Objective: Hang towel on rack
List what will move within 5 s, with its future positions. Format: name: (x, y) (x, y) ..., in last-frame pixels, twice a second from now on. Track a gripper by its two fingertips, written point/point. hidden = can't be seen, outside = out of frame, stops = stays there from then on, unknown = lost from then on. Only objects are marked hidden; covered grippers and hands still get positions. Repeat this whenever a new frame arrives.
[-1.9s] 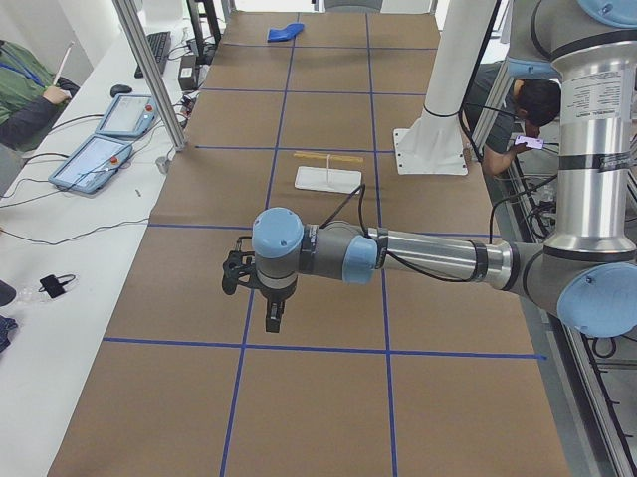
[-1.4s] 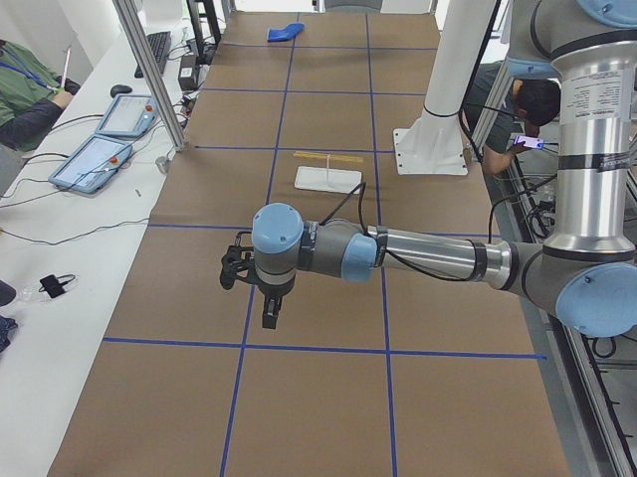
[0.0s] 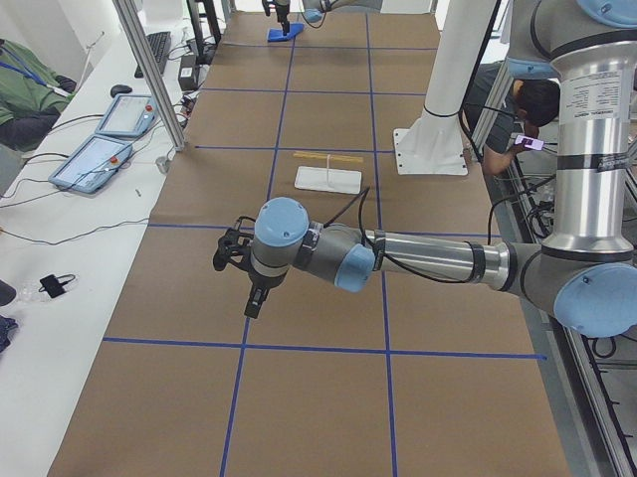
blue towel: (286, 33) (286, 33) (286, 33) (286, 33) (286, 33) (286, 33) (285, 33) (284, 32) (279, 29) (273, 26) (271, 29)
robot's left gripper: (253, 310)/(267, 276) (253, 310)/(267, 277) (254, 312)/(267, 278) (254, 312)/(267, 279) (254, 313)/(267, 280) (254, 314)/(267, 280) (254, 314)/(267, 280) (254, 313)/(267, 280) (254, 314)/(267, 281) (248, 322)/(264, 289) (230, 302)/(248, 271)
robot's right gripper: (286, 35)/(280, 22) (285, 39)/(278, 25) (285, 38)/(279, 26) (286, 38)/(280, 28) (287, 40)/(281, 30) (288, 39)/(283, 32) (287, 39)/(283, 32) (285, 34)/(284, 33) (279, 24)/(278, 24) (273, 12)/(273, 12) (272, 12)/(272, 12)

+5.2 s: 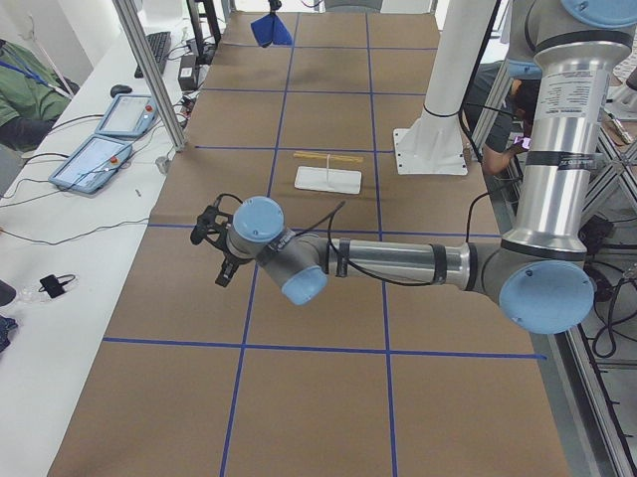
blue towel: (271, 31) (275, 51) (285, 67) (297, 86) hidden hidden hidden hidden hidden hidden (299, 129)
robot's left gripper: (223, 274)/(239, 244) (227, 198)/(227, 168) (257, 149)/(244, 124) (278, 127)/(263, 107) (293, 120)/(277, 101) (295, 115)/(279, 97) (293, 114)/(277, 97) (290, 109)/(284, 102) (288, 104)/(287, 104) stops
robot's right gripper: (273, 17)/(273, 16) (278, 35)/(278, 35) (288, 54)/(287, 54) (299, 74)/(298, 73) (296, 85)/(296, 85) (295, 91)/(294, 90) (298, 94)/(297, 94) (298, 95)/(298, 94) (298, 95)/(298, 94) (300, 96)/(293, 86) (292, 82)/(282, 67)

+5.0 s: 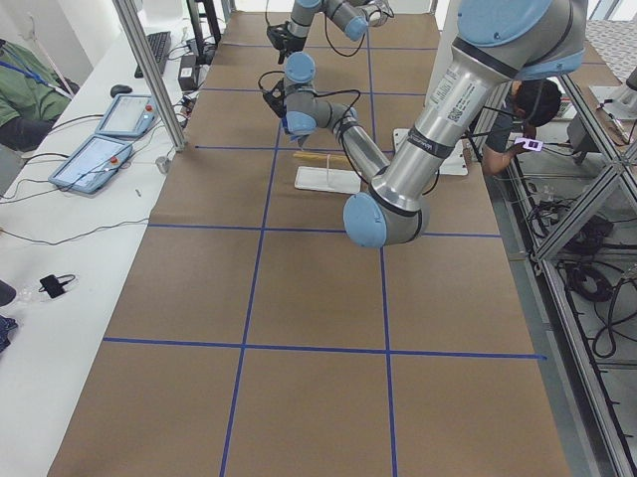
blue towel: (299, 129) (305, 139) (312, 148) (317, 155) hidden hidden hidden (314, 155) stops
robot's left gripper: (292, 104)/(291, 103) (313, 104)/(313, 103) (320, 115)/(320, 114) (315, 137)/(315, 137) (314, 151)/(314, 151) (307, 167)/(306, 166) (300, 183)/(293, 170) (275, 206)/(268, 182) (247, 237)/(250, 212) (232, 284)/(244, 257) (261, 335)/(270, 302)
robot's right gripper: (291, 81)/(281, 65) (279, 73)/(272, 58) (265, 53)/(258, 41) (267, 33)/(259, 23) (271, 25)/(262, 15) (274, 18)/(265, 8) (277, 14)/(269, 4) (289, 8)/outside (294, 9)/outside stops

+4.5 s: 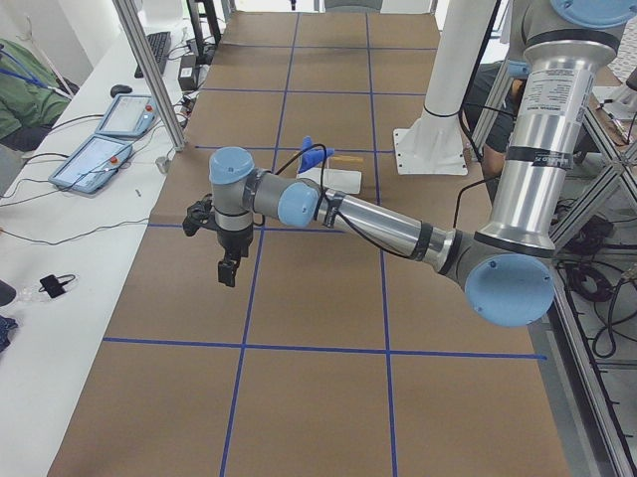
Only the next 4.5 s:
robot's left gripper: (232, 284)/(244, 257) (261, 335)/(270, 302) (271, 330)/(277, 294) (265, 316)/(273, 282) (268, 319)/(276, 284) (270, 320)/(278, 285) stops

